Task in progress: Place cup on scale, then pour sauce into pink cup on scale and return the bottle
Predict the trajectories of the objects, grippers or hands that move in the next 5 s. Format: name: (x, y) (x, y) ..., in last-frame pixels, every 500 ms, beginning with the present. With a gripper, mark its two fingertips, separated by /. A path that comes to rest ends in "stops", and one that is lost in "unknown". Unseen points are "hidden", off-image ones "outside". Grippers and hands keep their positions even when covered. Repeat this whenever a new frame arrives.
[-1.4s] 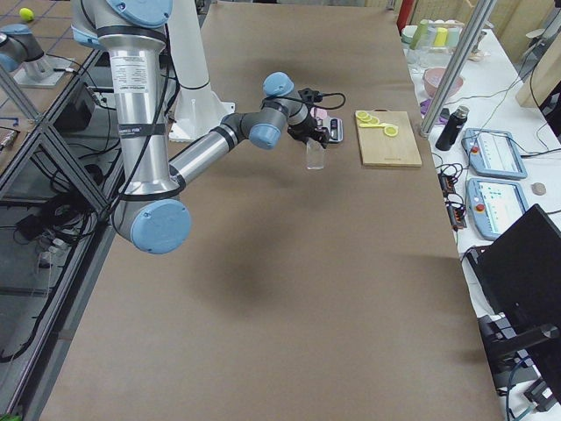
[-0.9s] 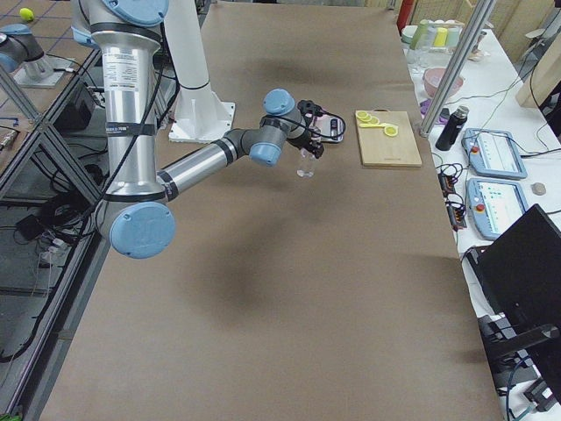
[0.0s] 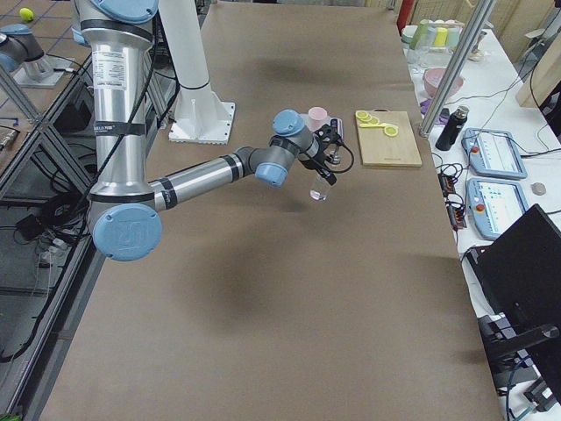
clear glass sauce bottle: (325, 178) (331, 181) (332, 184) (329, 186) (326, 191) (324, 203) (322, 209) (318, 214) stops
robot's right gripper: (323, 173)/(333, 183) (331, 180)/(341, 191) (328, 180)/(341, 190) (322, 180)/(336, 189) (319, 188)/(334, 197) (318, 201)/(333, 210) (315, 207)/(330, 216) (312, 210)/(327, 219) stops

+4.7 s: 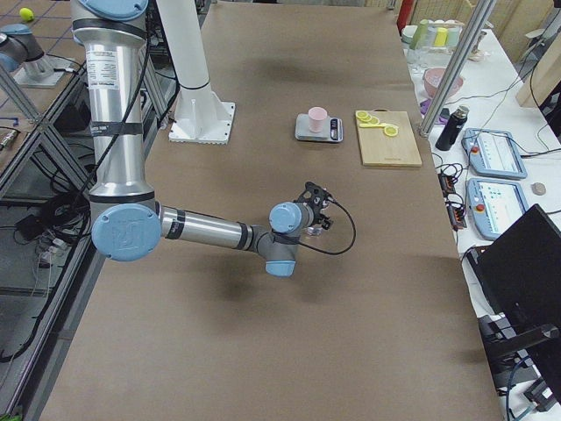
robot's right gripper: (312, 209)/(328, 219) (309, 207)/(329, 220) (308, 204)/(328, 218) (305, 206)/(325, 221) (300, 211)/(319, 226) (295, 217)/(314, 235) (311, 228)/(327, 251) (342, 237)/(352, 265) (360, 243)/(362, 273) (356, 259)/(353, 288) (338, 283)/(334, 313)

